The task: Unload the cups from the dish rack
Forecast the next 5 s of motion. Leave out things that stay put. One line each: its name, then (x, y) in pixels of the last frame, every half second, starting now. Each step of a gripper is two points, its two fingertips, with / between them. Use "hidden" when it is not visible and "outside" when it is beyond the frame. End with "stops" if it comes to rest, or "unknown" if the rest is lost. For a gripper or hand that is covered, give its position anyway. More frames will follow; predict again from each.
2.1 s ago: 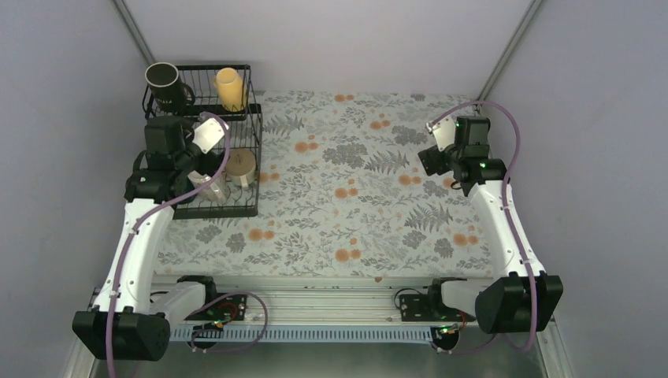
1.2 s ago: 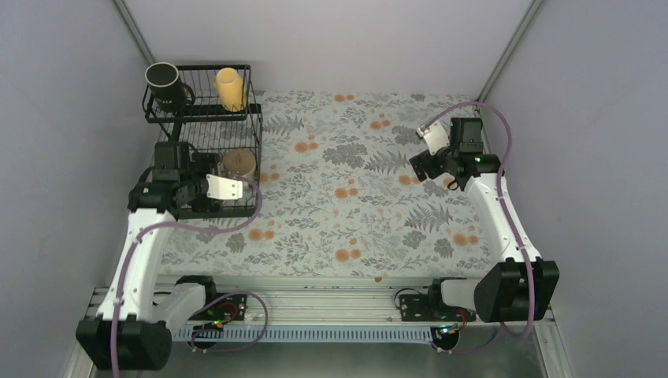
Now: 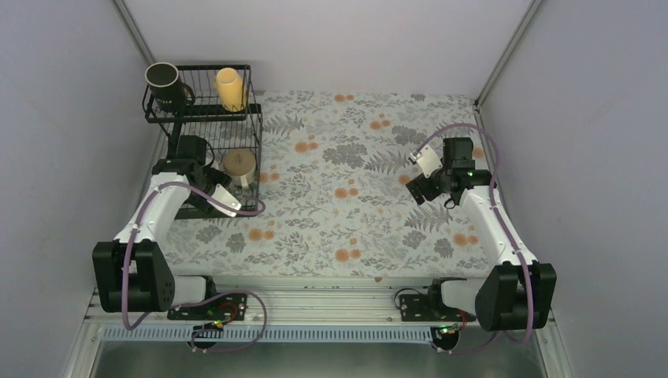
white patterned mug with orange interior: hidden hidden hidden hidden (311, 139) (325, 131) (345, 119) (355, 115) (367, 116) (384, 117) (420, 133)
robot's left gripper: (227, 186)/(214, 204) (224, 189)/(221, 194) (224, 191)/(220, 196) (245, 122)/(243, 129) (298, 124)/(297, 131) (330, 115)/(330, 122) (345, 104)/(345, 111) (360, 108)/(359, 114) (363, 105)/(360, 126) (319, 84)/(319, 116) (270, 133)/(273, 164)
robot's right gripper: (408, 188)/(434, 169) (408, 187)/(434, 168) (409, 187)/(435, 168) (408, 174)/(436, 155) (387, 148)/(407, 129) (367, 151)/(374, 133) (359, 143)/(363, 128) (359, 130)/(360, 125) (360, 129)/(360, 128) (386, 121)/(387, 121) (418, 144)/(420, 144)

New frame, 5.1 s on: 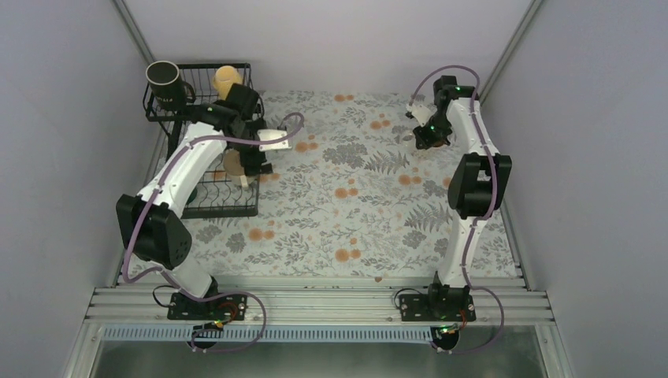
white patterned mug with orange interior: (426, 136) (434, 143) stops
cream mug: (240, 167) hidden (240, 167) (240, 167) (240, 167) (240, 167) hidden (305, 134) (319, 130) (343, 125) (349, 121)
robot's left gripper: (267, 140)/(271, 172) (254, 173)/(258, 201) (246, 158)/(237, 190) (247, 177)/(229, 197) (252, 178)/(239, 192) (245, 181)/(243, 184) (244, 172)/(240, 176) (296, 141)/(294, 146) (336, 111)/(336, 118) (353, 106)/(352, 113) (355, 100)/(353, 106)
robot's right gripper: (420, 147)/(421, 146) (429, 152)/(431, 151) (427, 155)/(449, 143) (433, 141)/(458, 126) (435, 137)/(462, 120) (432, 137)/(458, 121) (427, 140)/(452, 125) (398, 135)/(416, 117) (382, 123)/(392, 103) (368, 117)/(376, 99) (357, 113)/(359, 102)

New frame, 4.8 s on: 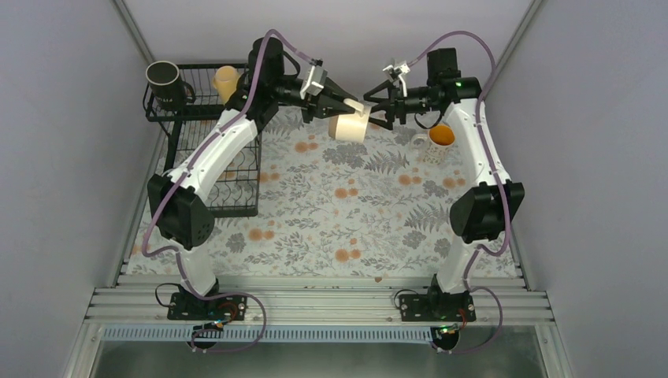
cream mug: (350, 123) (347, 117) (352, 116) (394, 154) (426, 184) (449, 189) stops
dark green mug: hidden hidden hidden (178, 188) (178, 188) (178, 188) (178, 188) (178, 188) (178, 188) (178, 185) (179, 165)
robot's left gripper: (356, 103)/(355, 109) (353, 97)/(351, 103) (336, 85)/(328, 127) (271, 99)/(272, 139) (202, 150)/(205, 184) (180, 160)/(186, 192) (162, 181)/(180, 203) (150, 200)/(175, 213) (158, 194)/(176, 202) (170, 198)/(171, 198) (170, 181)/(172, 183)
robot's right gripper: (360, 116)/(364, 98) (356, 110)/(356, 109) (362, 110)/(362, 109) (406, 149)/(408, 148) (440, 180)/(441, 179) (463, 186)/(465, 185) (458, 182)/(478, 170) (459, 171)/(485, 154) (454, 170)/(478, 154) (449, 171)/(474, 155) (446, 163)/(471, 143)

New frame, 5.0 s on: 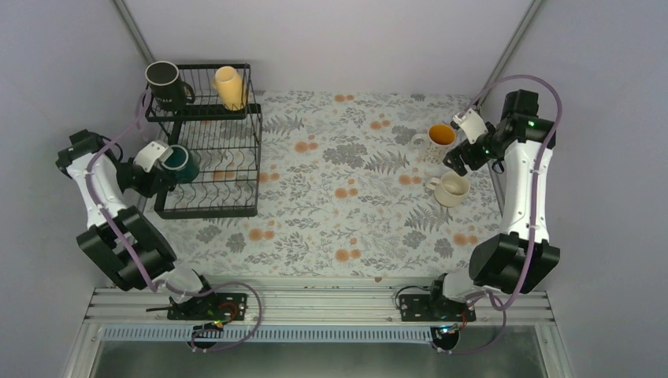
dark green mug: (179, 164) (245, 112) (326, 93) (348, 84) (357, 81) (361, 81) (374, 82) (383, 84) (384, 93) (396, 140) (392, 178)
robot's left gripper: (171, 179)/(173, 181) (221, 120)/(223, 123) (305, 110)/(305, 113) (333, 102)/(333, 105) (331, 101)/(330, 104) (341, 99)/(340, 102) (355, 100)/(353, 103) (367, 106)/(364, 111) (339, 76)/(334, 108) (263, 41)/(281, 81) (200, 45)/(221, 81)
robot's right gripper: (444, 162)/(470, 142) (403, 152)/(420, 122) (385, 122)/(382, 102) (378, 114)/(369, 94) (387, 116)/(381, 91) (383, 111)/(381, 91) (386, 111)/(380, 92) (378, 104)/(377, 102) (371, 89)/(371, 88) (392, 145)/(393, 144) (388, 197)/(389, 196)

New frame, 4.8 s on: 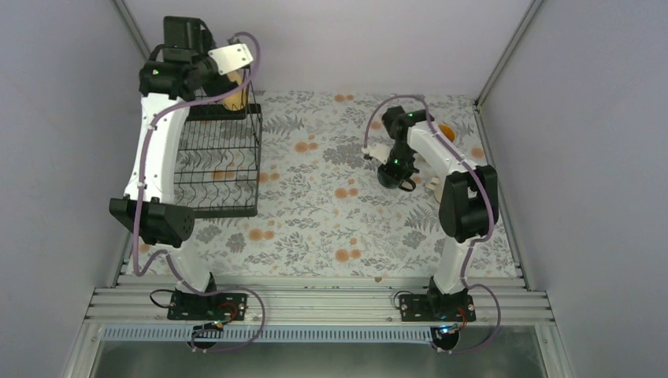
black mug: hidden (168, 87) (168, 87) (168, 87) (172, 86) (177, 86) stops
robot's left gripper: (215, 45)/(235, 82) (194, 41)/(215, 78) (184, 56)/(201, 91) (195, 55)/(203, 90) (218, 61)/(221, 92) (227, 73)/(227, 87) (227, 78)/(227, 84) (230, 75)/(230, 102) (231, 75)/(231, 99) (230, 84)/(230, 94) (228, 84)/(228, 88)
robot's right gripper: (388, 184)/(389, 183) (388, 197)/(389, 196) (384, 193)/(387, 189) (378, 194)/(393, 176) (372, 173)/(390, 150) (368, 177)/(385, 155) (367, 177)/(383, 155) (367, 179)/(384, 156) (367, 182)/(384, 160) (366, 179)/(382, 158) (364, 173)/(381, 151)

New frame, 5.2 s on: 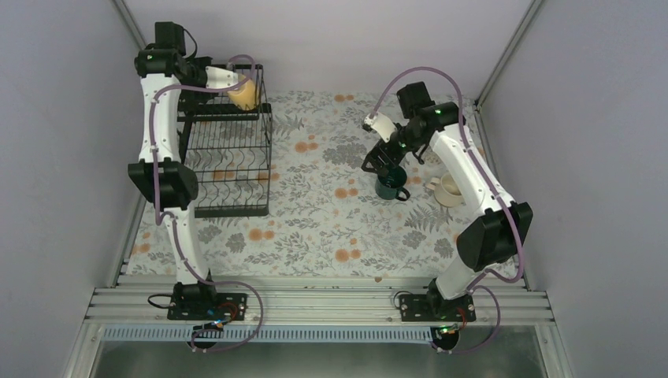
yellow mug: (240, 91) (255, 63) (291, 67) (321, 77) (332, 78) (344, 78) (357, 79) (362, 95) (350, 159) (347, 186) (347, 186)
robot's left gripper: (227, 83)/(227, 87) (228, 36)/(229, 42) (281, 70)/(283, 75) (318, 76)/(319, 81) (325, 77)/(325, 82) (346, 83)/(345, 87) (362, 84)/(362, 90) (318, 55)/(324, 94) outside/(216, 38) (142, 36)/(164, 75) (163, 48)/(177, 90)
robot's right gripper: (363, 169)/(379, 147) (353, 141)/(368, 115) (347, 129)/(347, 98) (348, 125)/(345, 96) (366, 114)/(361, 84) (367, 111)/(359, 84) (366, 92)/(365, 91) (358, 95)/(359, 93) (342, 176)/(343, 174) (342, 198)/(342, 197) (336, 203)/(344, 177)

